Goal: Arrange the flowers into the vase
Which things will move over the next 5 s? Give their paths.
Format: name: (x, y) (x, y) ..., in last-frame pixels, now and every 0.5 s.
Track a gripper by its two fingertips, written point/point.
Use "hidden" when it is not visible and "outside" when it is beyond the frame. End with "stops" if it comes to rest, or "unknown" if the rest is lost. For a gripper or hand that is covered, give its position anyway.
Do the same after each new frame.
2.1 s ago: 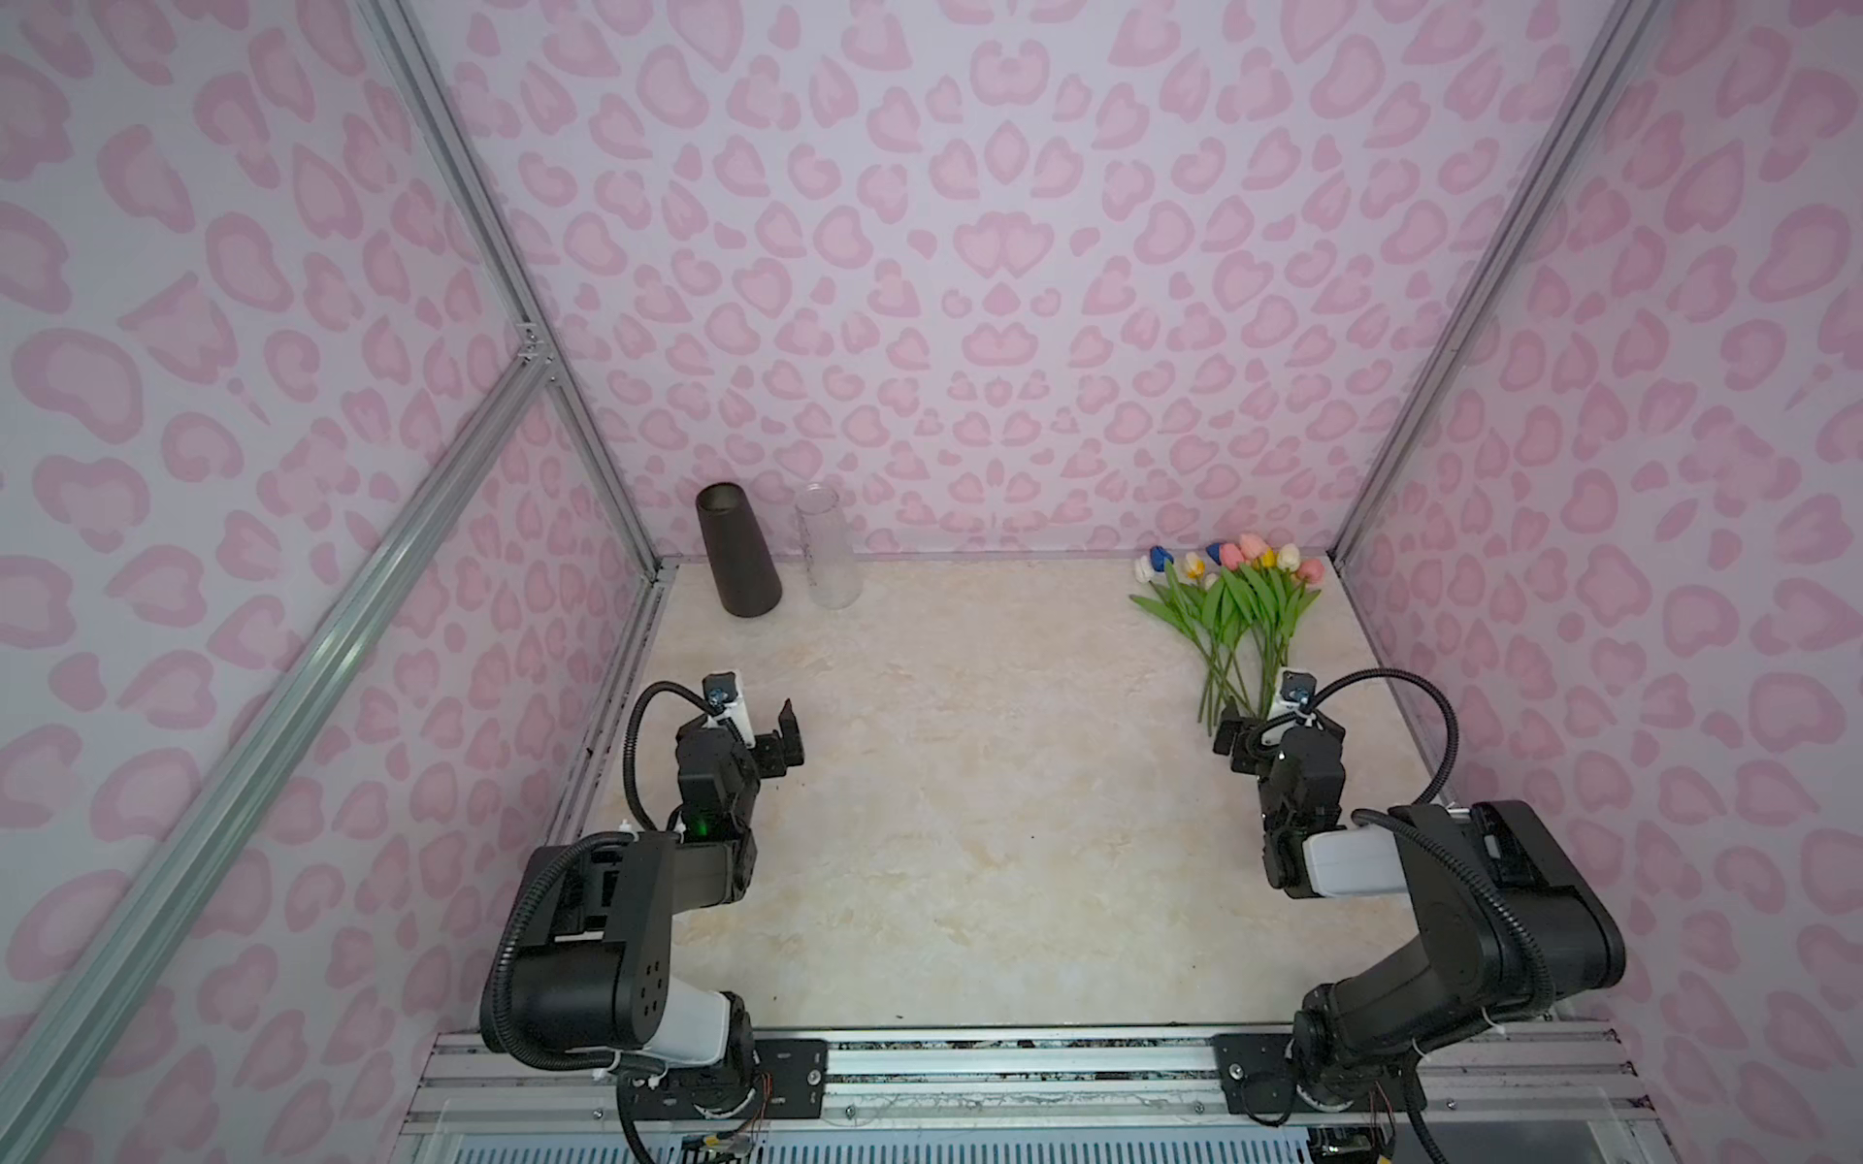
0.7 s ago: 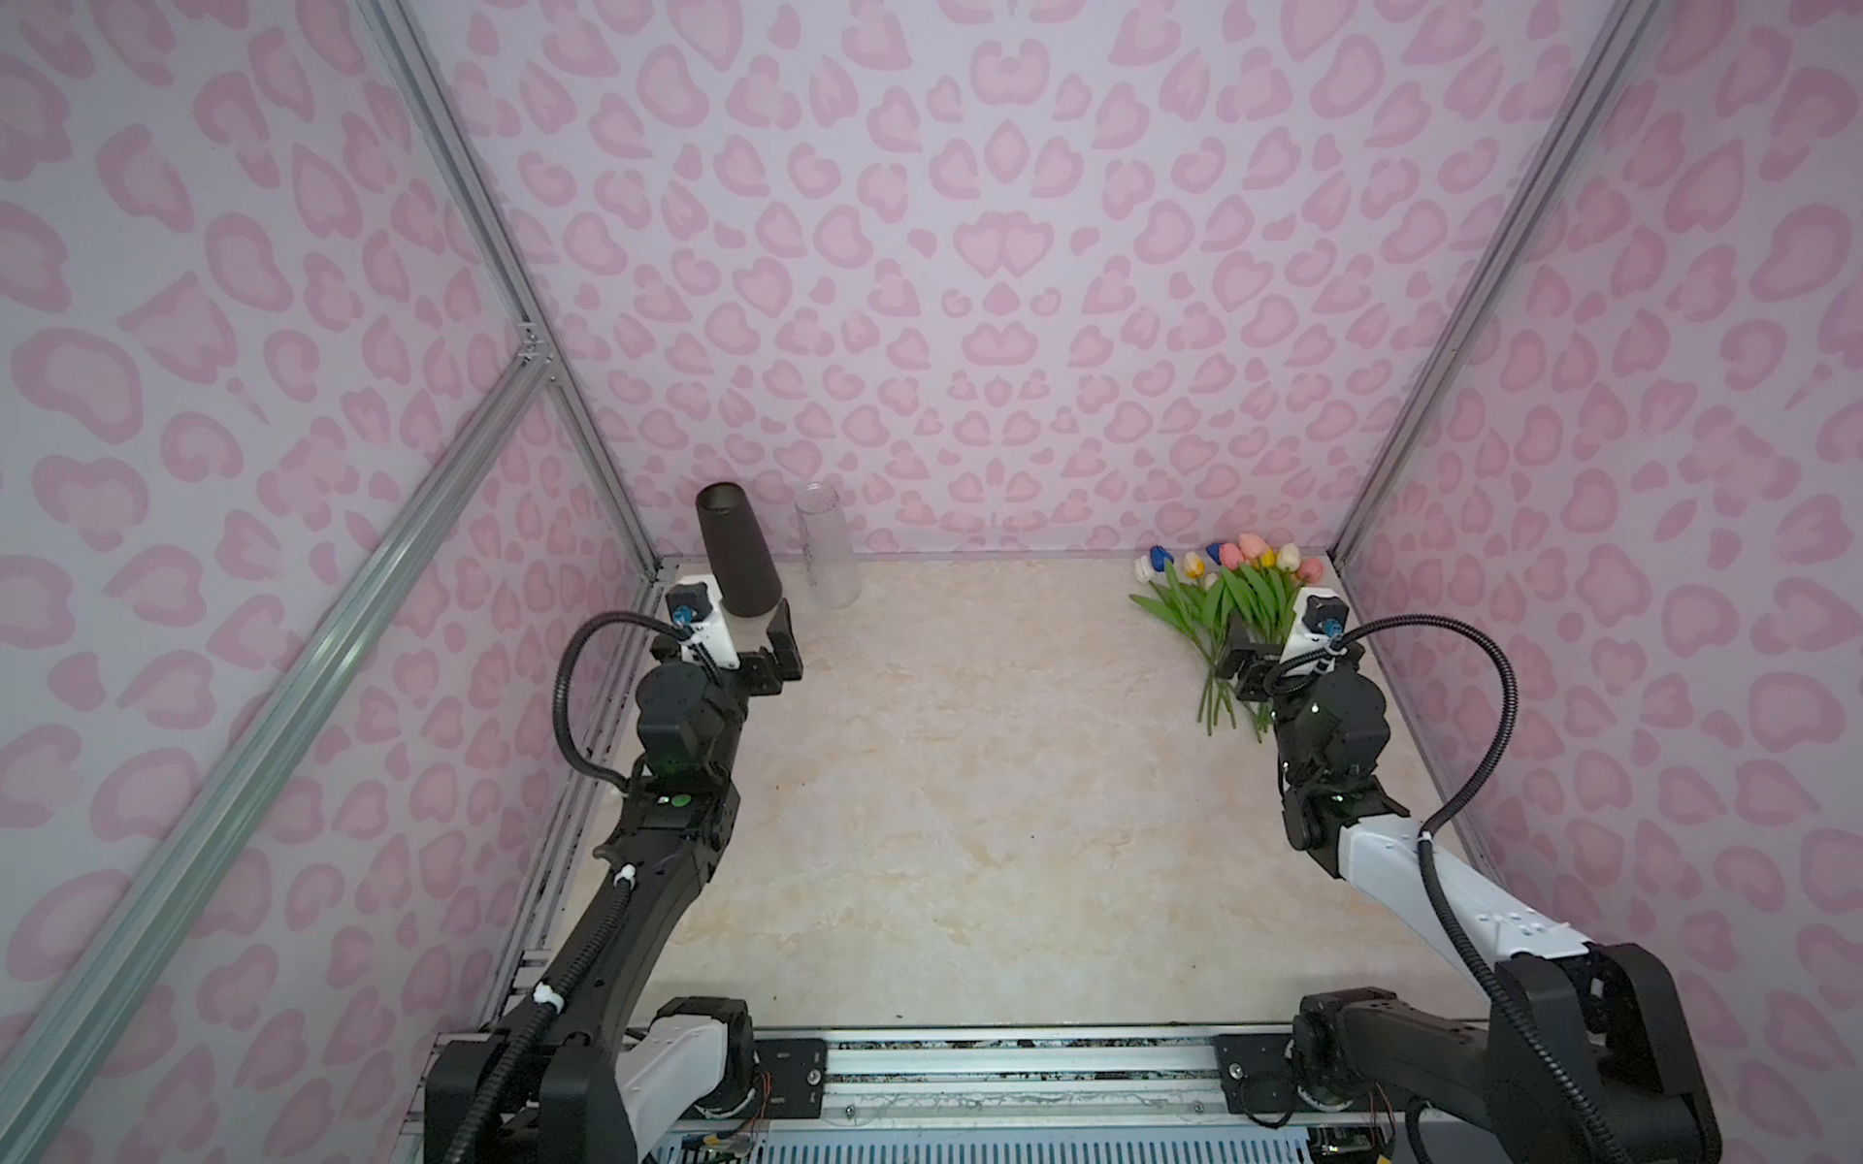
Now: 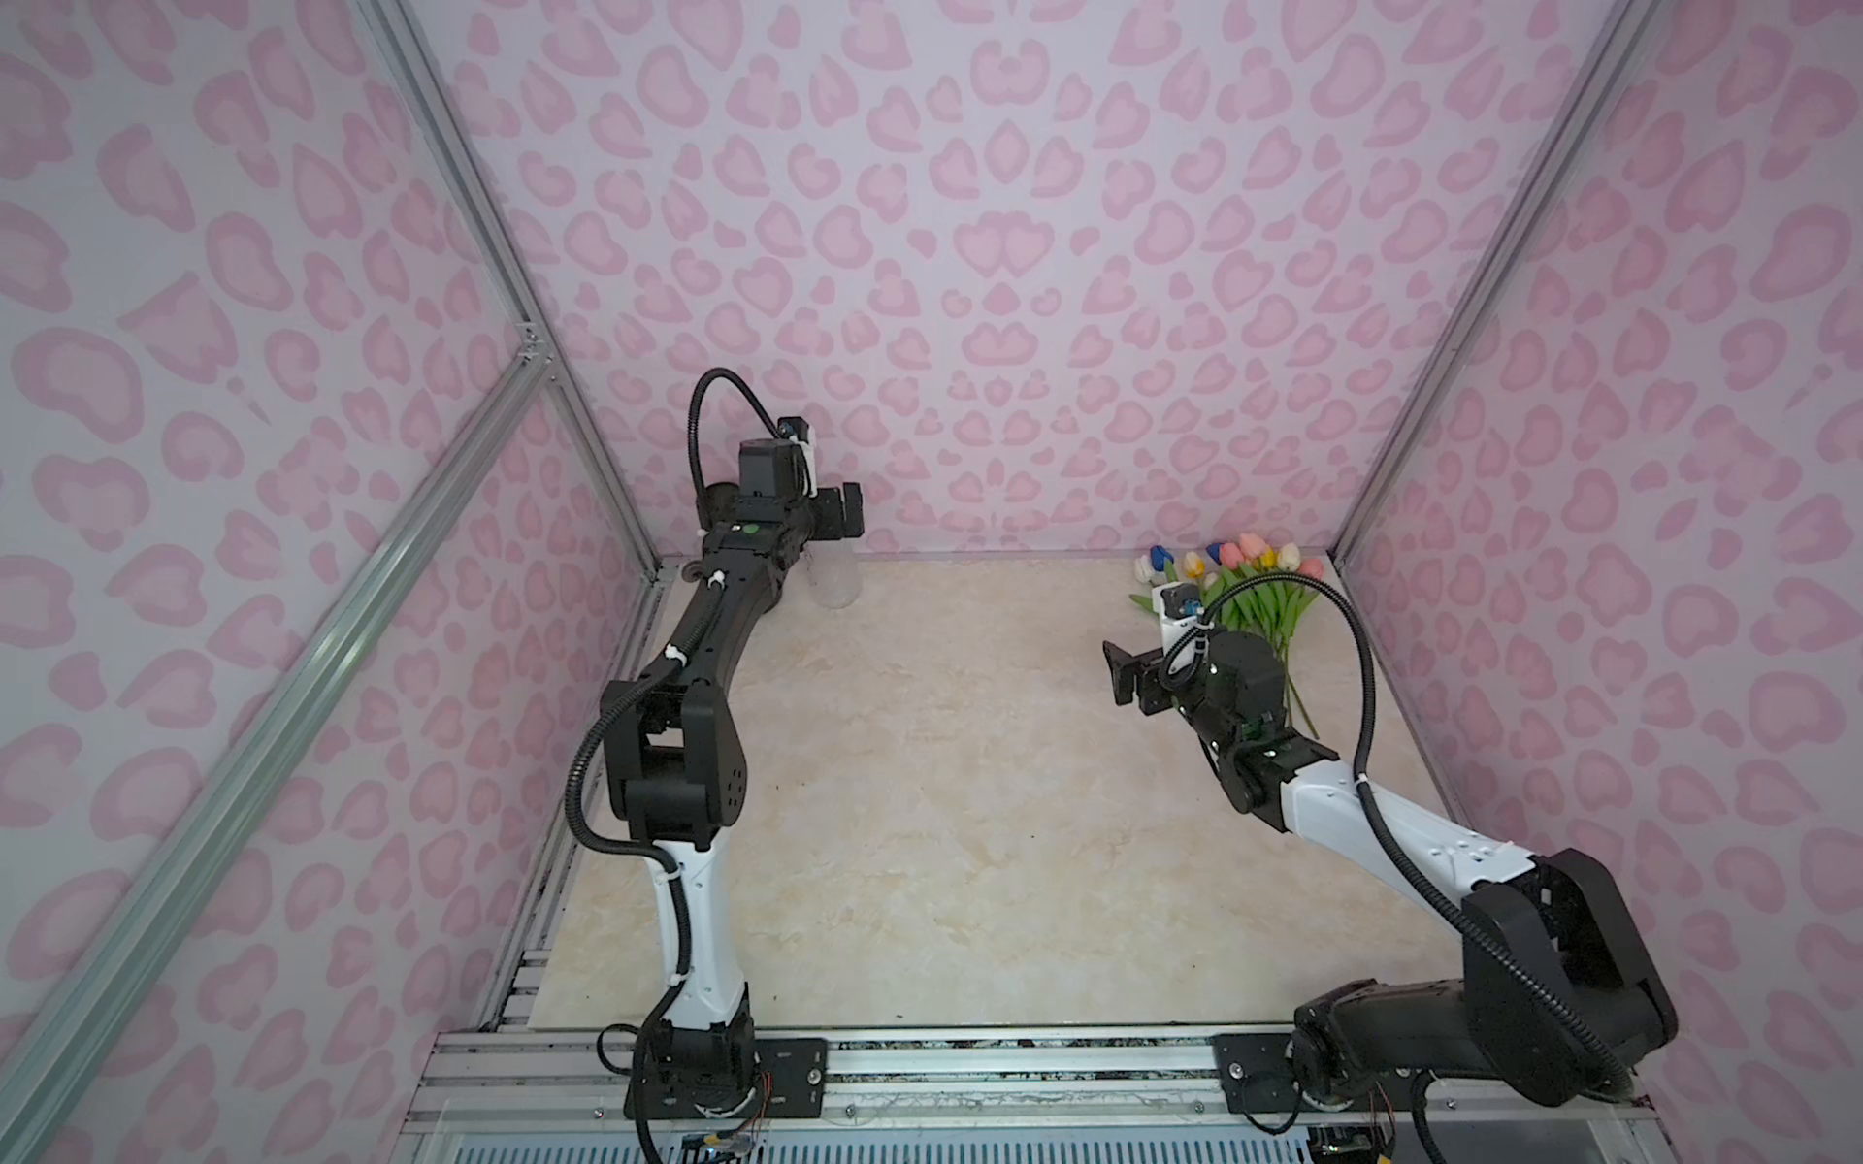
clear glass vase: (827, 544) (830, 548) (841, 560) (852, 571) (891, 597) (987, 652) (1050, 694) stops
robot's left gripper: (793, 497)/(859, 497) (792, 499)/(855, 498) (796, 516)/(848, 515) (803, 522)/(845, 522) (858, 559)/(903, 566) (964, 613)/(1006, 635) (1033, 655)/(1069, 685) (1045, 655)/(1081, 686) (1036, 633)/(1088, 678) (1013, 616)/(1070, 674) (964, 674)/(1023, 729)
robot's right gripper: (1106, 645)/(1173, 624) (1104, 639)/(1171, 616) (1098, 640)/(1164, 616) (1111, 633)/(1179, 611) (1178, 610)/(1248, 607) (1185, 601)/(1249, 604) (1169, 618)/(1230, 619) (1165, 616)/(1224, 617) (1166, 621)/(1226, 622) (1207, 605)/(1240, 609) (1210, 649)/(1234, 653)

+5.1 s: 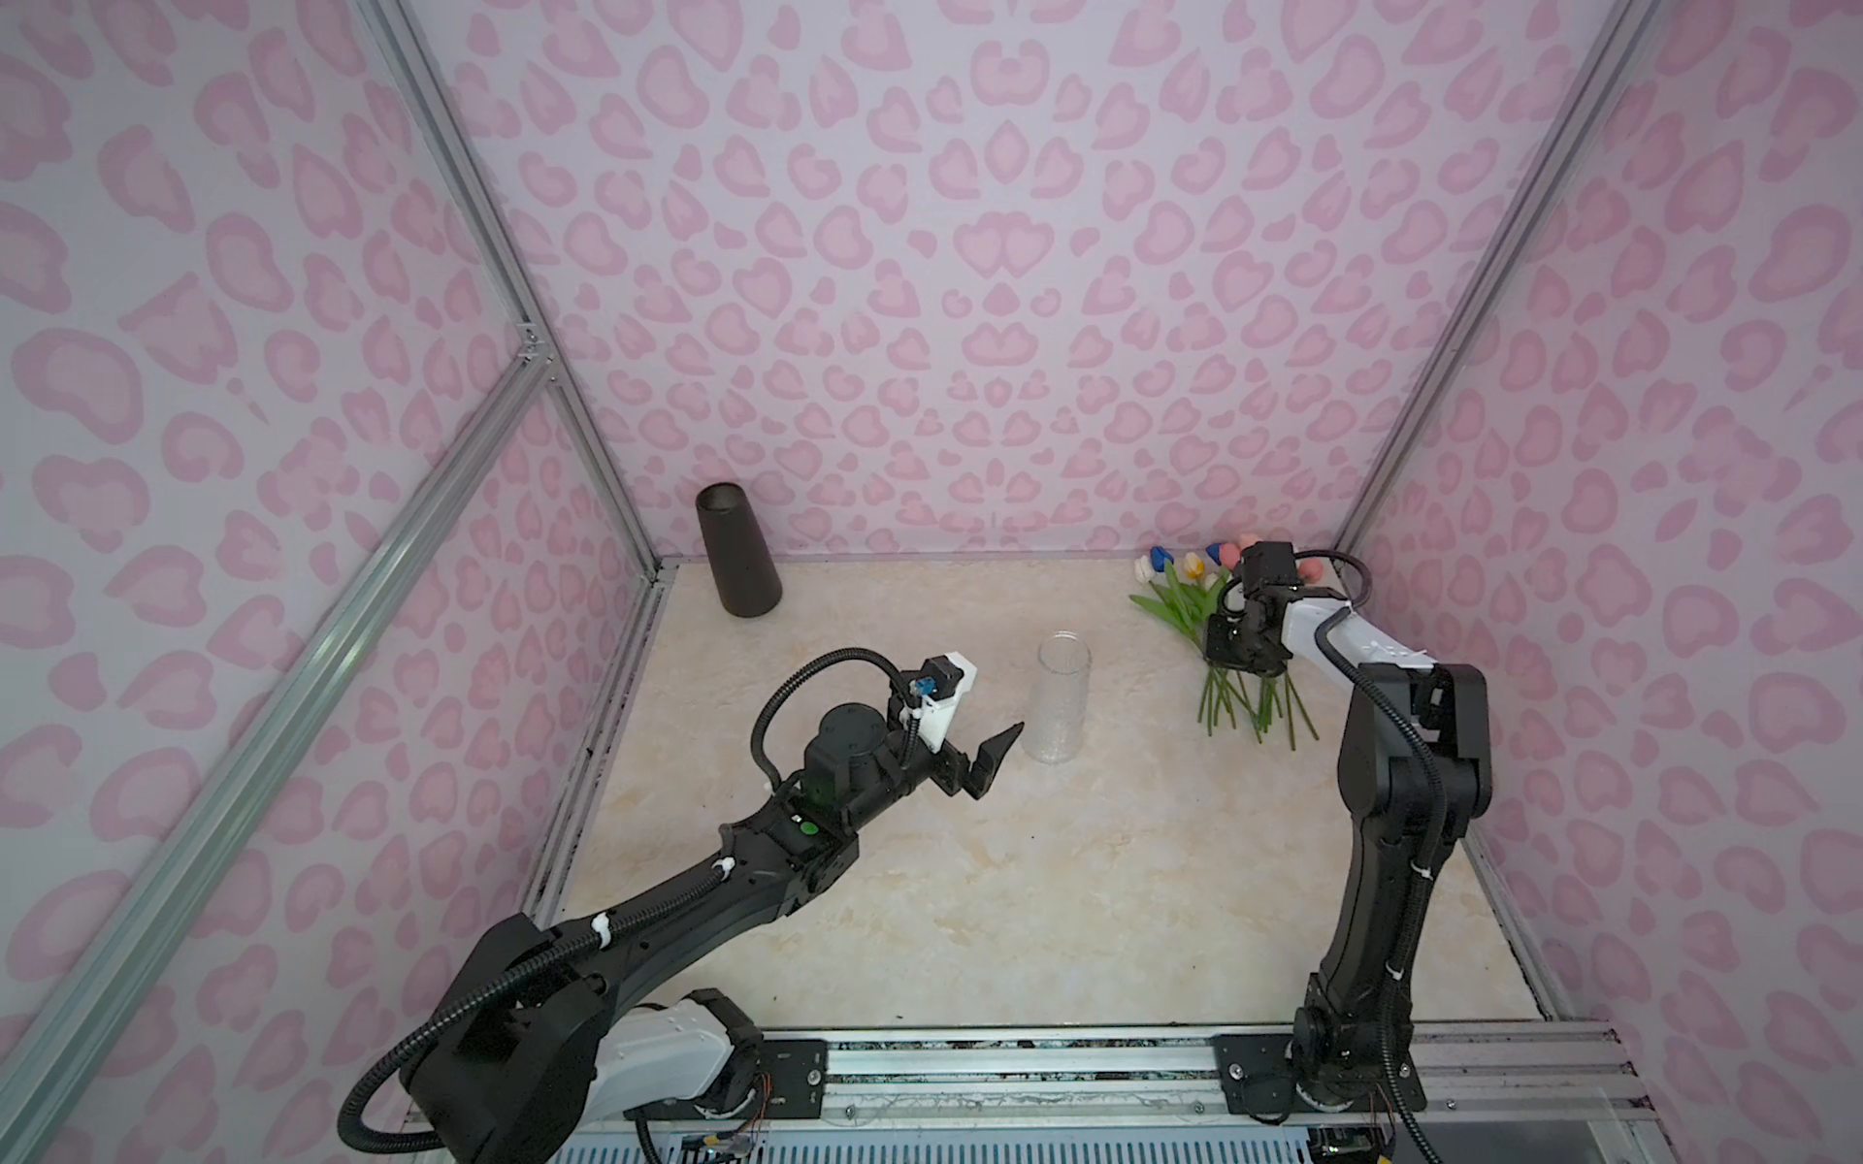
pale yellow tulip: (1217, 637) (1220, 634) (1225, 602) (1199, 524) (1129, 512) (1095, 527) (1068, 559) (1073, 634) (1080, 667) (1073, 643) (1062, 640)
robot's left gripper: (960, 673)/(1021, 727) (967, 671)/(1027, 723) (968, 659)/(1029, 712) (945, 641)/(1014, 689) (929, 637)/(1001, 678) (916, 632)/(991, 672) (924, 618)/(998, 660) stops
robot's right gripper: (1210, 655)/(1230, 658) (1213, 661)/(1215, 662) (1225, 635)/(1226, 635) (1208, 585)/(1209, 585) (1131, 577)/(1132, 576) (1072, 561)/(1073, 560) (1061, 613)/(1062, 612) (1065, 642)/(1074, 633) (1067, 627)/(1076, 619) (1058, 585)/(1062, 581) (1045, 589)/(1056, 582)

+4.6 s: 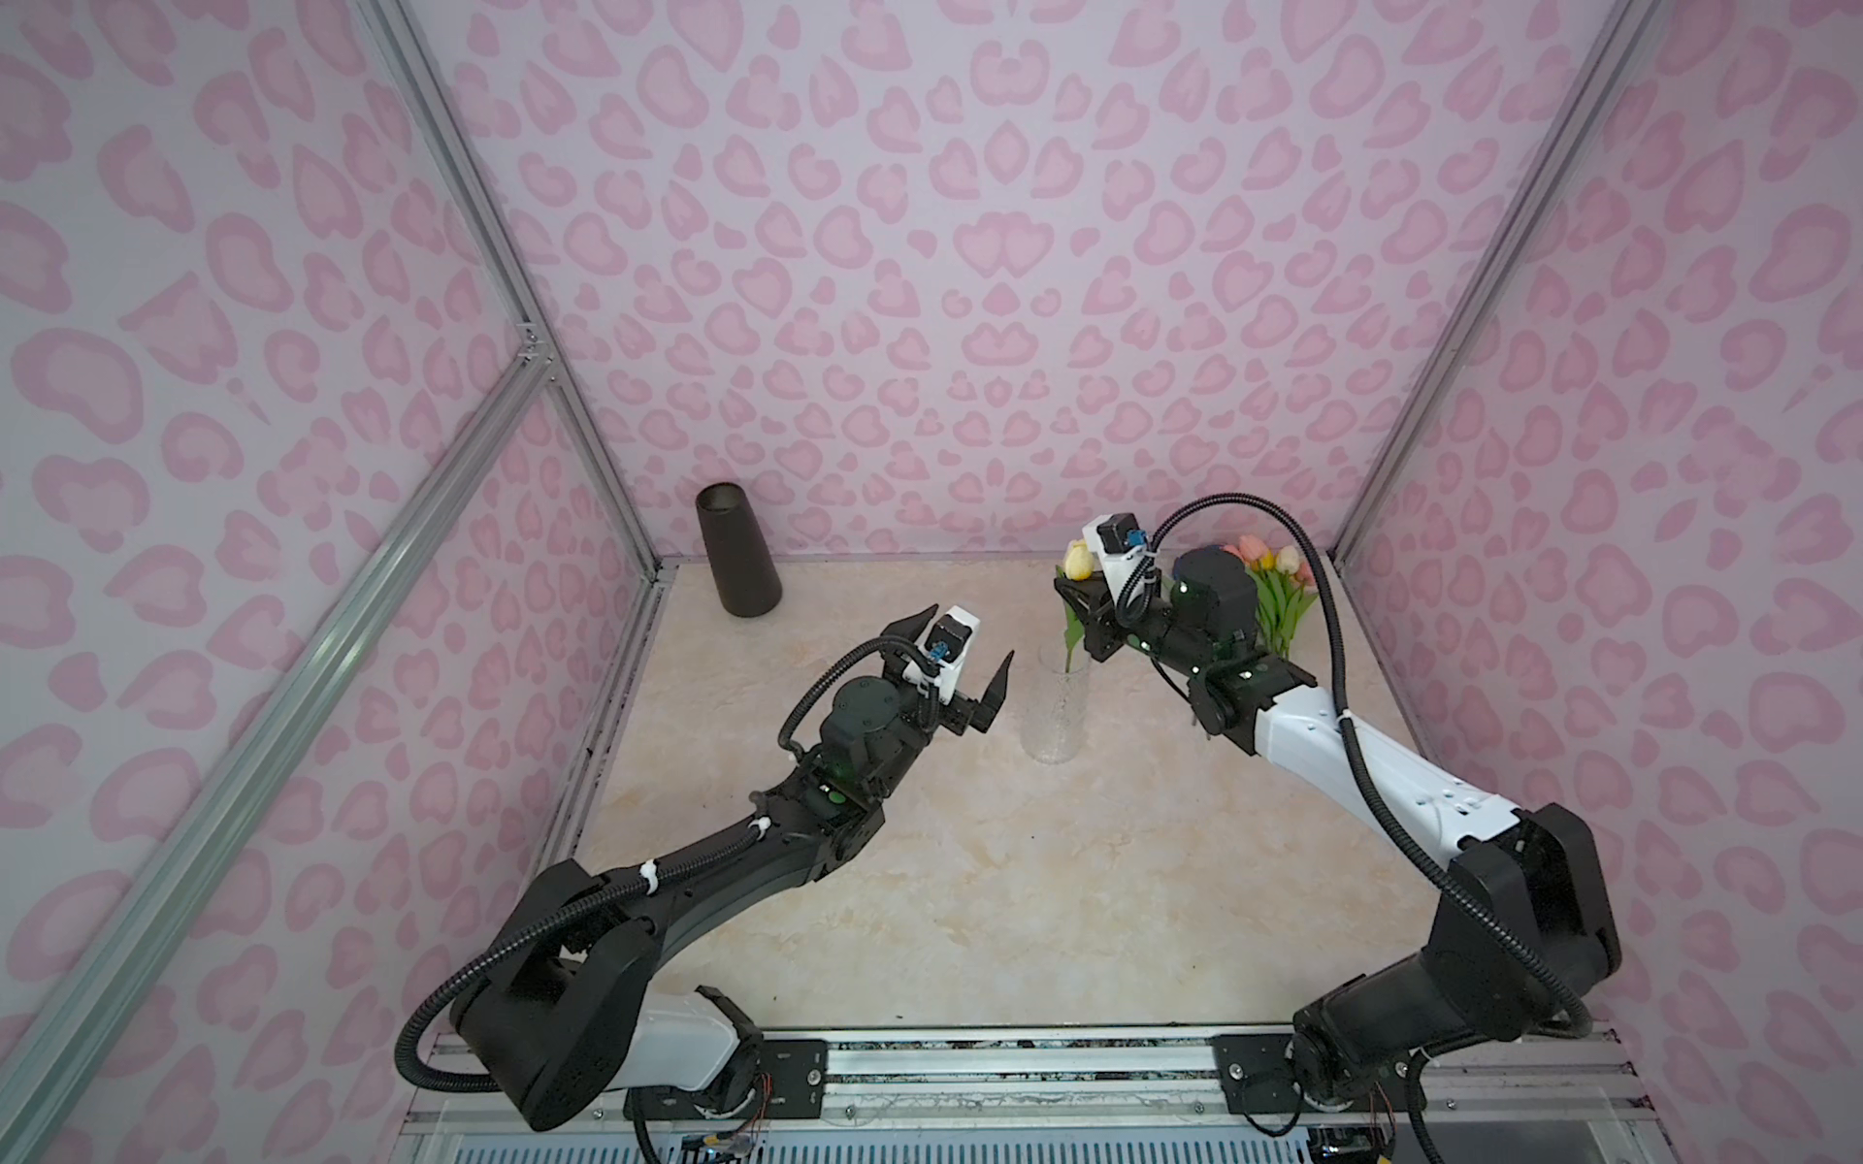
robot's left gripper: (939, 608)/(1010, 654) (937, 612)/(1008, 656) (932, 610)/(1005, 655) (926, 624)/(999, 673) (938, 671)/(1002, 726) (974, 681)/(1035, 738) (981, 677)/(1042, 734) (965, 673)/(1028, 730) (953, 674)/(1018, 728) stops
robot's right gripper: (1056, 582)/(1060, 579) (1040, 593)/(1060, 580) (1050, 601)/(1092, 571) (1156, 556)/(1189, 548) (1207, 624)/(1229, 626) (1194, 658)/(1214, 659) (1201, 674)/(1210, 675) (1208, 670)/(1211, 670) (1209, 647)/(1210, 647) stops

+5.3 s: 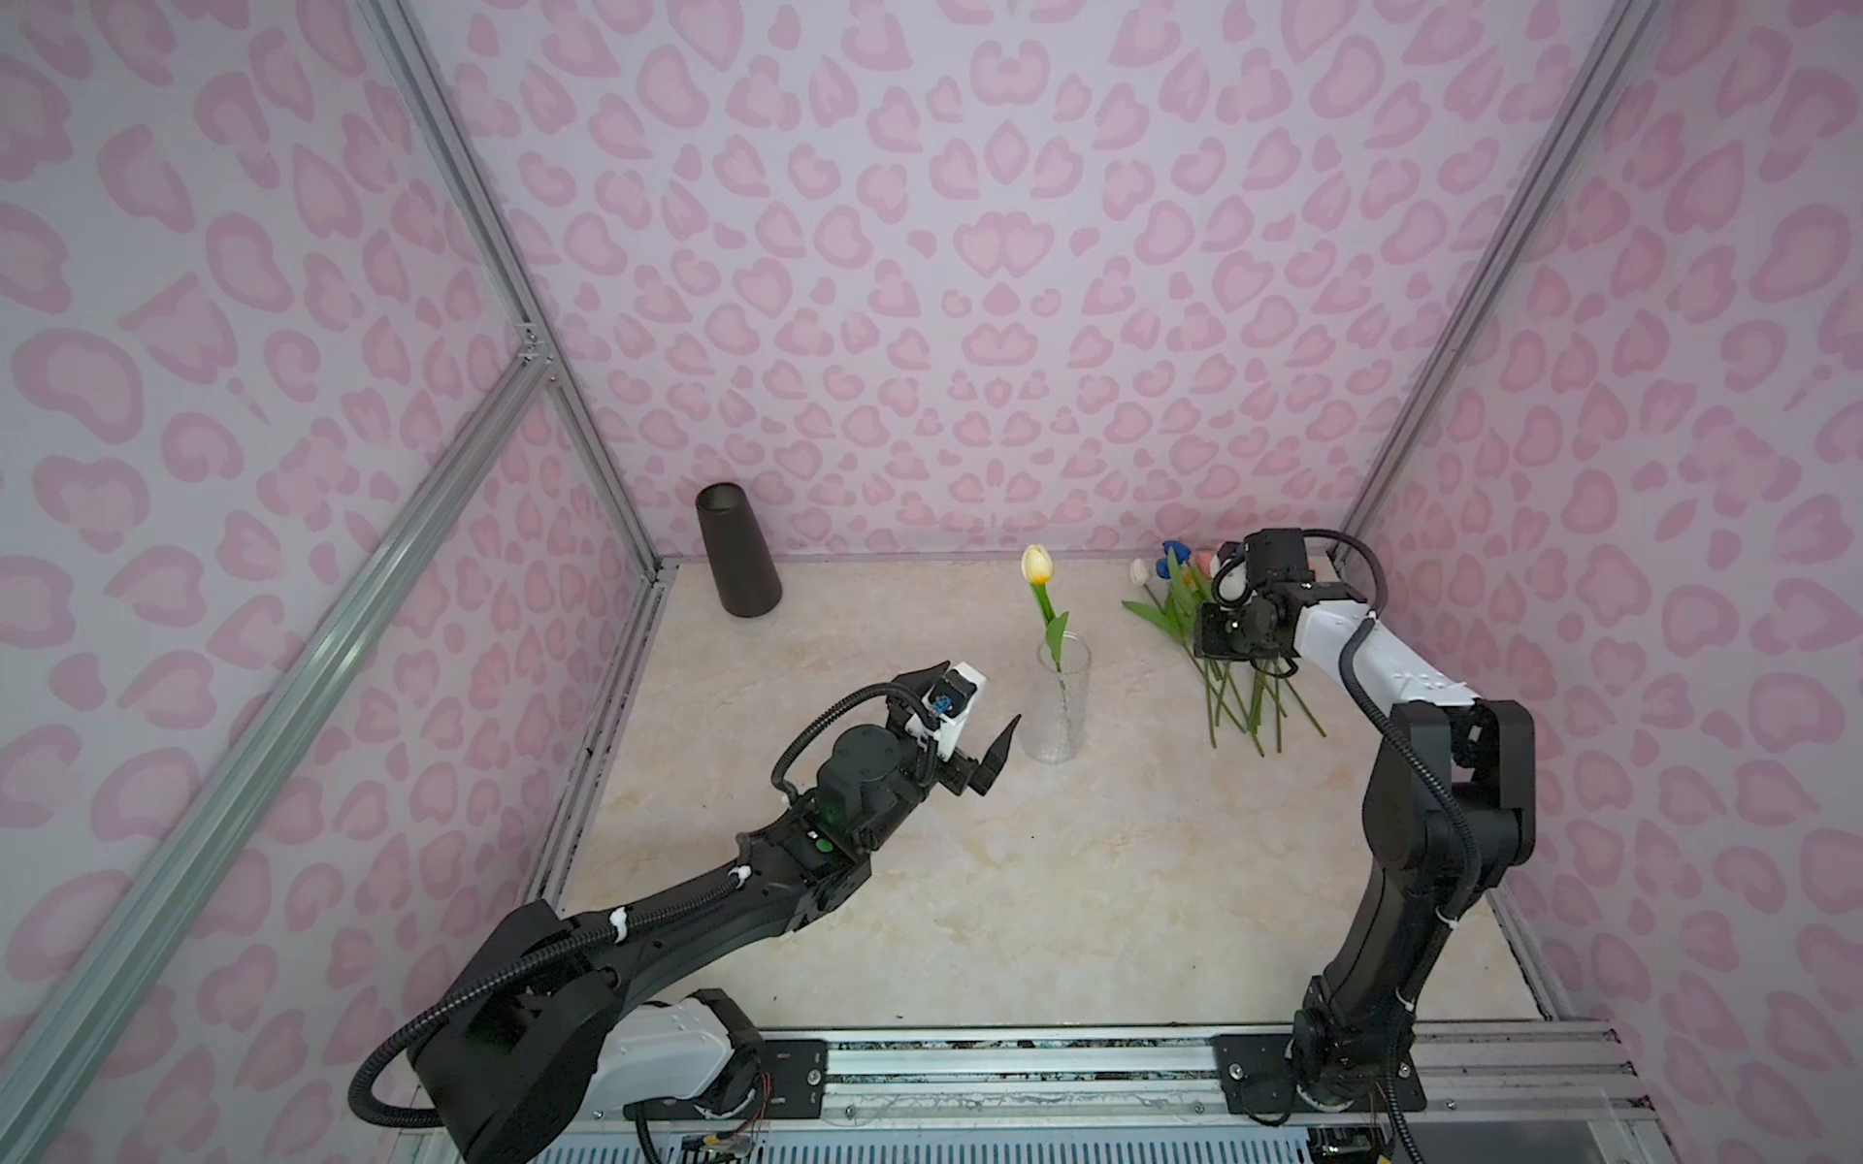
blue tulip: (1205, 623) (1199, 582) (1161, 518) (1098, 503) (1056, 546) (1057, 604) (1065, 658) stops
robot's left gripper: (950, 666)/(1017, 718) (946, 665)/(1014, 716) (929, 647)/(1002, 695) (920, 612)/(997, 660) (944, 547)/(1020, 604) (964, 544)/(1034, 606) (961, 552)/(1031, 614) (933, 629)/(1000, 688) (954, 661)/(1011, 723) (968, 674)/(1021, 736) (976, 673)/(1029, 736)
robot's right gripper: (1199, 642)/(1200, 642) (1206, 599)/(1207, 599) (1185, 559)/(1186, 559) (1088, 572)/(1089, 571) (1067, 613)/(1067, 612) (1068, 628)/(1074, 622) (1092, 632)/(1110, 615) (1147, 562)/(1175, 551) (1189, 614)/(1215, 614) (1180, 673)/(1196, 674) (1172, 680)/(1188, 682)

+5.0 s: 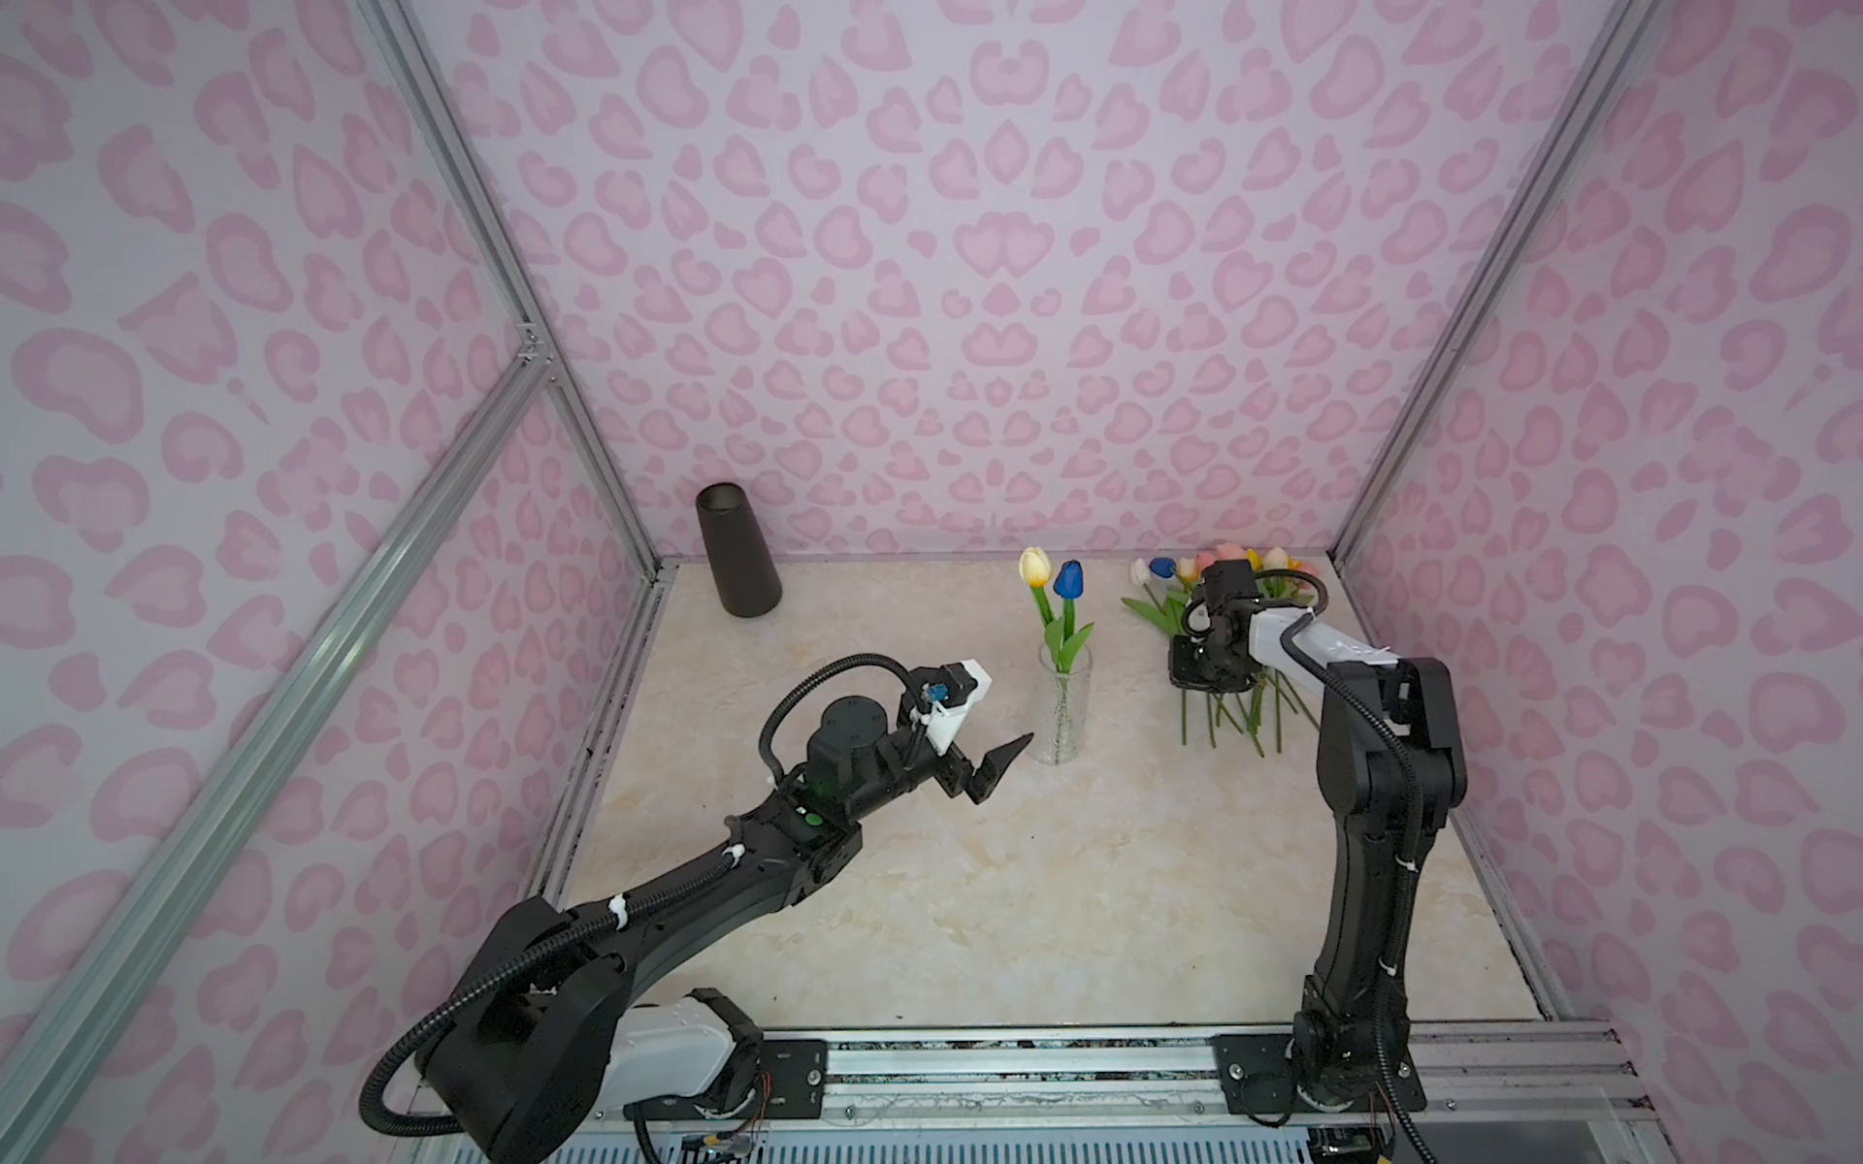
pale yellow tulip: (1188, 649) (1188, 649) (1195, 632) (1193, 594) (1188, 550) (1234, 541) (1178, 516) (1142, 514) (1133, 533) (1111, 573) (1095, 611)
blue tulip: (1202, 640) (1202, 640) (1200, 621) (1186, 582) (1170, 538) (1185, 643) stops
robot's left gripper: (976, 673)/(1029, 736) (975, 671)/(1029, 734) (965, 666)/(1022, 729) (952, 662)/(1013, 721) (938, 655)/(1005, 709) stops
robot's right gripper: (1172, 680)/(1188, 682) (1178, 672)/(1185, 673) (1190, 659)/(1191, 659) (1200, 621)/(1201, 621) (1189, 596)/(1190, 596) (1222, 590)/(1223, 590) (1163, 562)/(1164, 561) (1115, 566)/(1116, 565) (1106, 582)/(1107, 582) (1097, 597)/(1098, 596) (1081, 616)/(1089, 610)

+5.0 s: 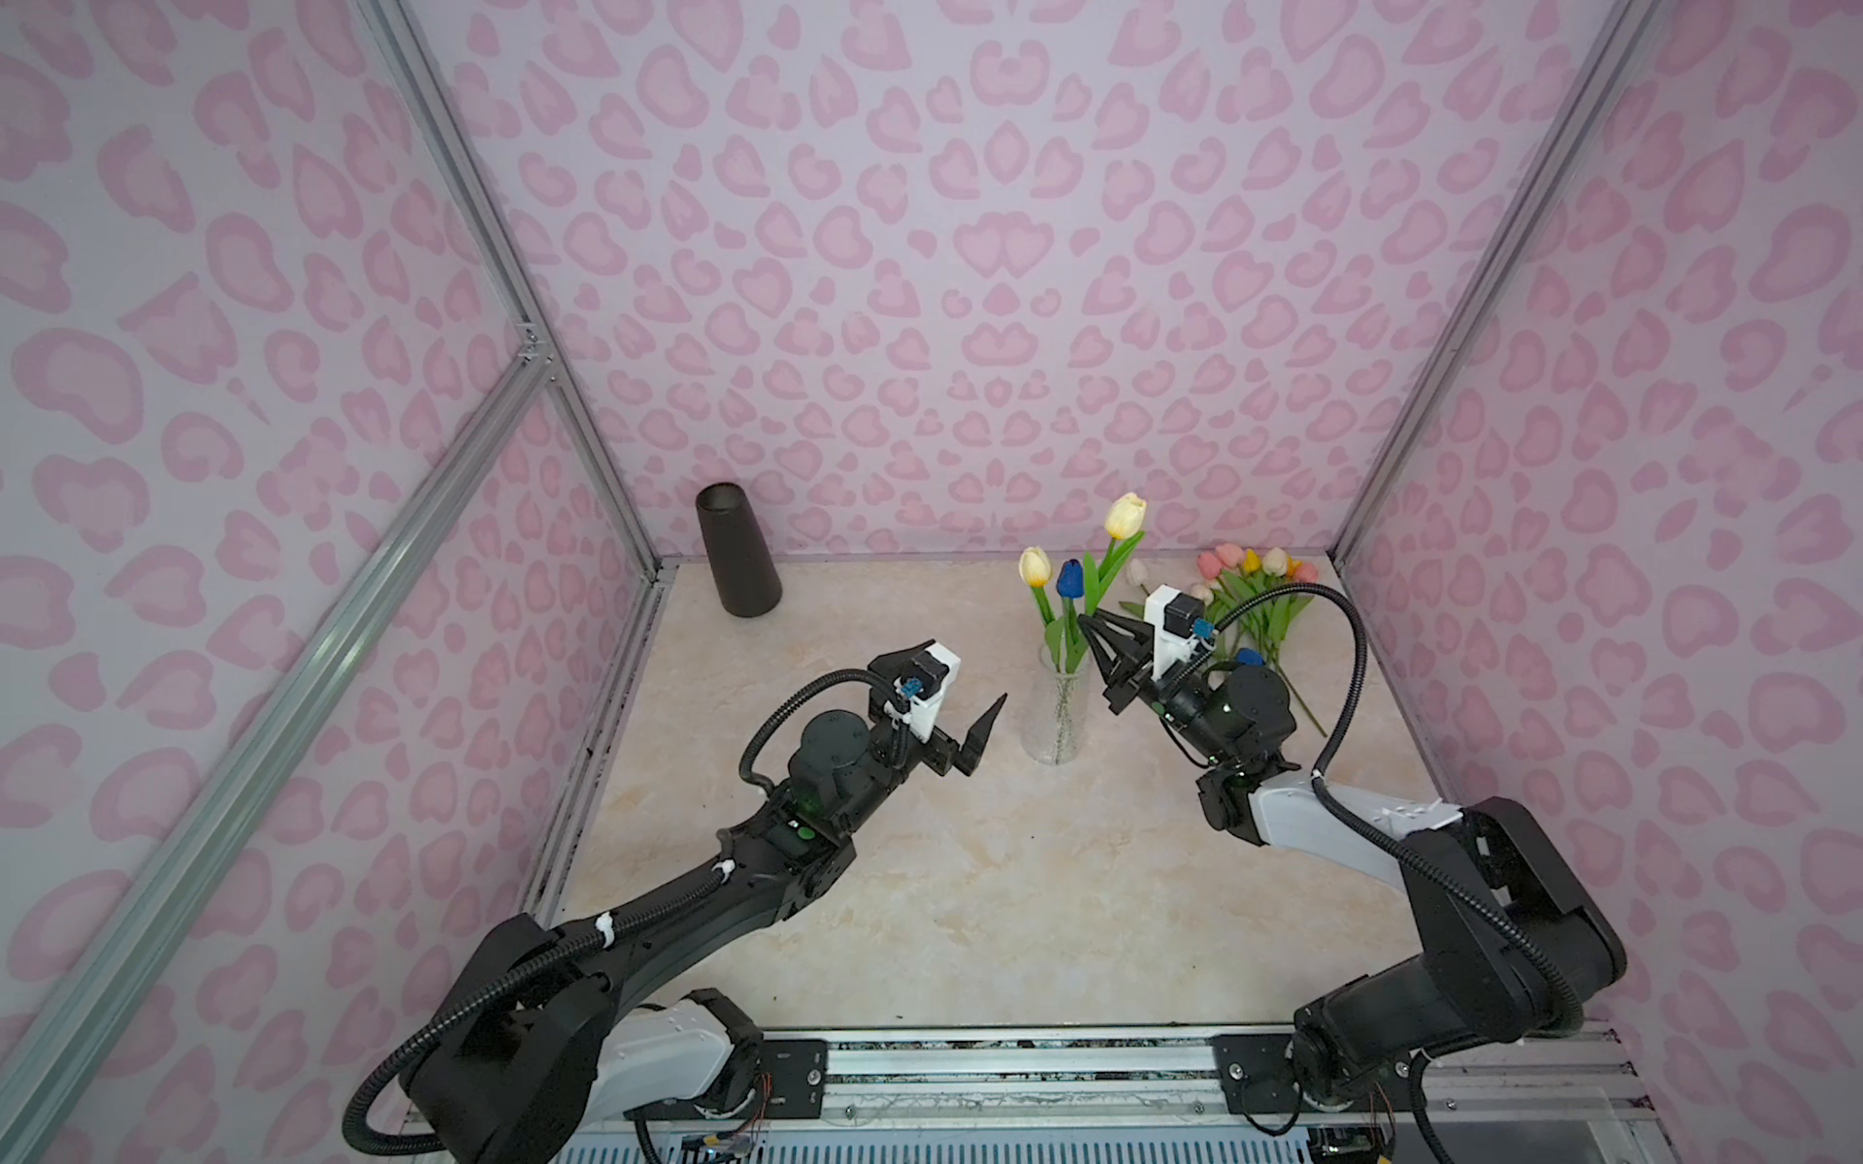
pale yellow tulip: (1095, 611) (1071, 658) (1086, 629) (1086, 629) (1085, 638) stops
robot's right gripper: (1081, 616)/(1089, 610) (1070, 610)/(1082, 600) (1077, 576)/(1107, 556) (1063, 582)/(1096, 560) (1079, 576)/(1124, 546) (1205, 533)/(1246, 533) (1146, 608)/(1164, 613) (1111, 632)/(1133, 627) (1122, 642)/(1139, 628) (1135, 643)/(1140, 638) (1146, 634)/(1147, 633)

